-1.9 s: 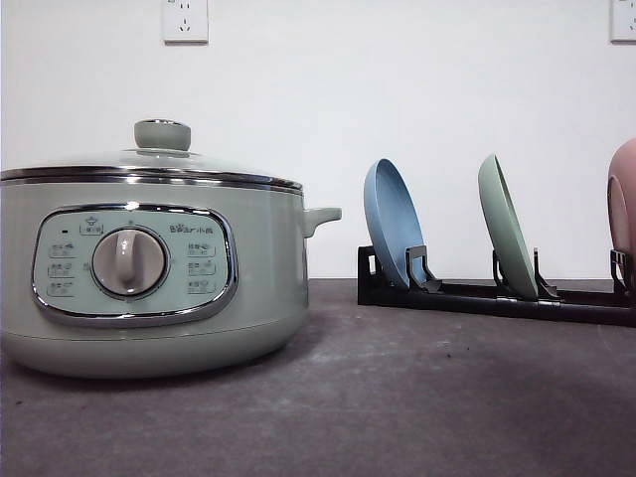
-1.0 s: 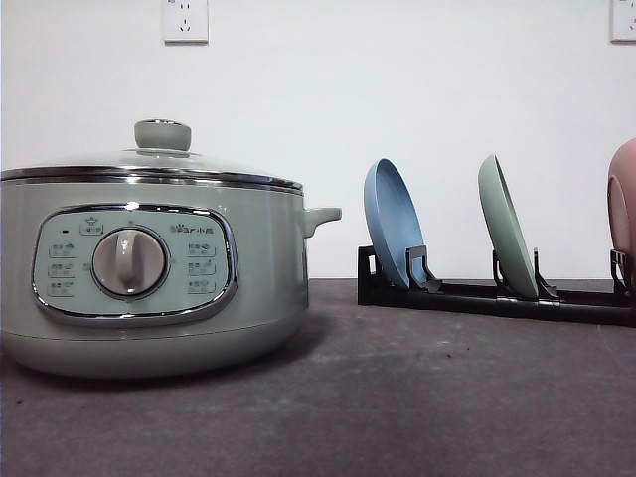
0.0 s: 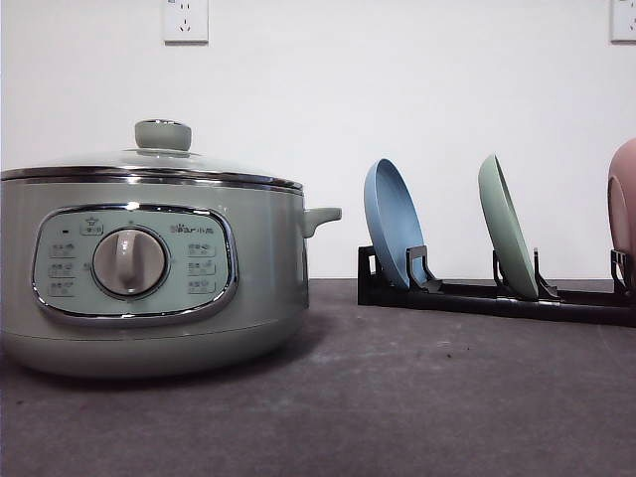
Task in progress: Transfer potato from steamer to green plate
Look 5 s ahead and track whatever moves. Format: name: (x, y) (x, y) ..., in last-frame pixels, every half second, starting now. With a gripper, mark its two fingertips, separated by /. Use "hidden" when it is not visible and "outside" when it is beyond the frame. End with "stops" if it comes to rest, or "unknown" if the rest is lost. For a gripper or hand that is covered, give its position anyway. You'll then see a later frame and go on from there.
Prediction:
green plate: (509, 228) (509, 228) (509, 228) (509, 228) (509, 228) (509, 228) (509, 228) (507, 228) (506, 183) (511, 105) (537, 64)
robot's right gripper: outside outside outside outside/(539, 13) (462, 79)/(503, 96) (459, 154)/(494, 167) (473, 167)/(483, 171) (478, 169)/(479, 169) (466, 154)/(467, 154) (464, 46)/(464, 46) outside

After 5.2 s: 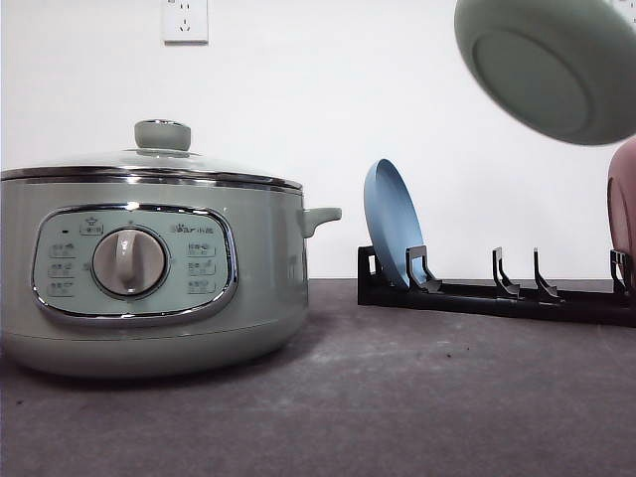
green plate: (553, 62) (526, 151) (506, 250) (495, 336) (489, 377) (487, 385) stops
robot's left gripper: outside outside outside outside outside outside outside outside outside (114, 40)/(165, 8) (166, 143)/(216, 127)
robot's right gripper: outside (457, 72)/(457, 73) (428, 225)/(428, 224) (410, 358)/(410, 357) (348, 413)/(379, 391) (327, 265)/(359, 260) outside outside outside outside outside

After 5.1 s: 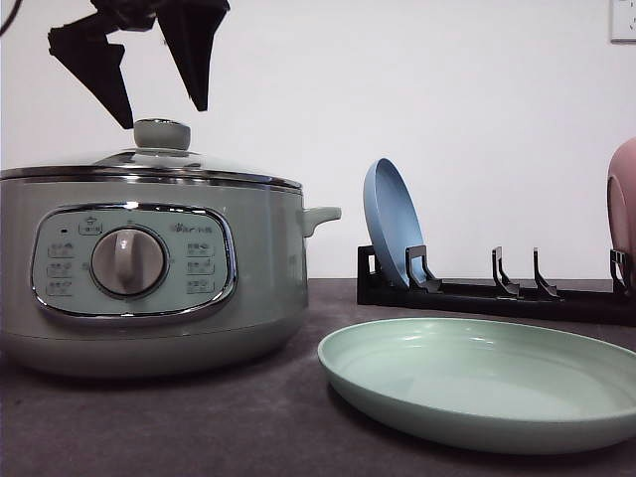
glass steamer lid: (153, 163) (153, 163) (153, 163) (153, 163) (152, 162) (151, 160) (119, 113) (65, 76) (41, 79) (33, 85) (30, 87)
robot's left gripper: (171, 156)/(221, 141) (176, 183)/(226, 172) (177, 184)/(217, 175) (186, 182)/(211, 176) (200, 177)/(200, 177) (199, 176)/(199, 176) (156, 114)/(156, 114) (54, 66)/(54, 66) outside outside outside
robot's right gripper: outside outside outside outside outside outside outside outside outside outside (146, 68)/(191, 104)

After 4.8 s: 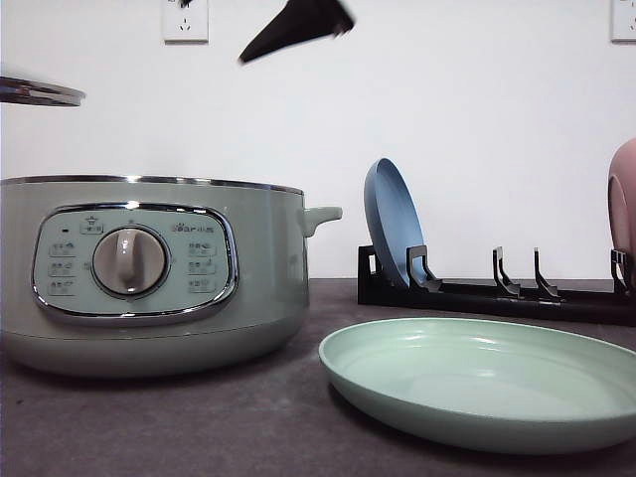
glass steamer lid: (30, 87) (30, 87) (30, 87) (30, 87) (30, 87) (30, 87) (38, 80) (55, 68) (79, 60) (102, 55) (119, 50)
orange-brown potato: hidden hidden hidden hidden hidden (174, 171) (264, 6) (400, 3) (477, 101) (482, 289) (480, 355)
robot's left gripper: outside outside outside outside outside outside outside (28, 65)/(28, 65) (80, 60)/(80, 60) (118, 53)/(118, 53) (142, 47)/(142, 47)
robot's right gripper: (178, 7)/(219, 51) (124, 155)/(178, 179) (111, 206)/(173, 222) (110, 244)/(173, 256) (124, 268)/(148, 273) (133, 178)/(155, 184) outside/(251, 11) outside (415, 105)/(433, 113) (421, 270)/(439, 273) (415, 342)/(442, 343)

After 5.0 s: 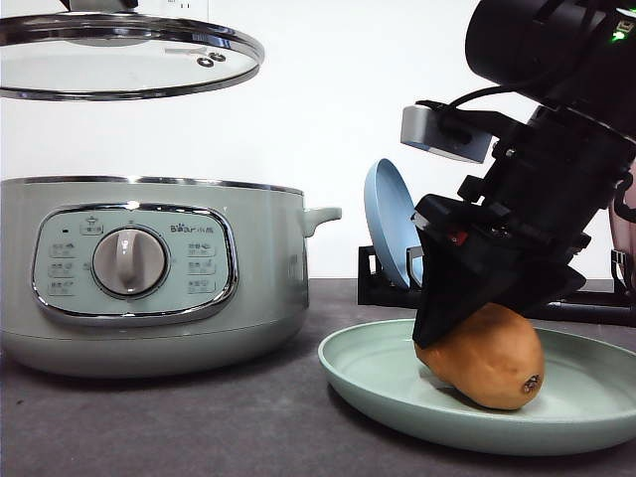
glass steamer lid: (119, 50) (128, 77) (138, 105) (146, 130) (152, 149) (155, 157) (155, 160) stops
robot's left gripper: (142, 47)/(142, 47) (145, 47)/(145, 47) (173, 92)/(173, 92) (194, 142)/(194, 142) (201, 152)/(201, 152) (203, 167)/(203, 167) (201, 172)/(201, 172) (199, 174)/(199, 174) (183, 178)/(223, 169) (175, 126)/(215, 113) (149, 2)/outside
robot's right gripper: (415, 342)/(442, 343) (395, 290)/(449, 297) (402, 54)/(452, 81) outside/(497, 10) outside/(502, 18) outside/(502, 18) outside/(502, 18) outside/(502, 18) outside/(502, 18) outside/(495, 18) outside/(494, 50)

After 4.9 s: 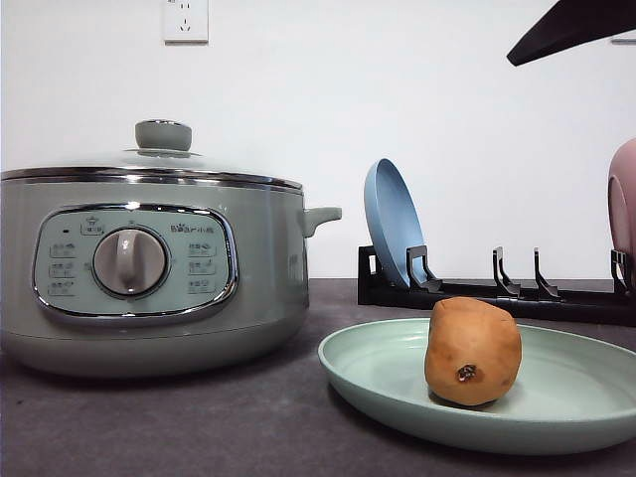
robot's left gripper: (158, 18)/outside outside outside outside outside outside outside outside outside outside outside
robot's right gripper: outside/(492, 44) (476, 7)/(524, 78) (502, 45)/(502, 45) stops

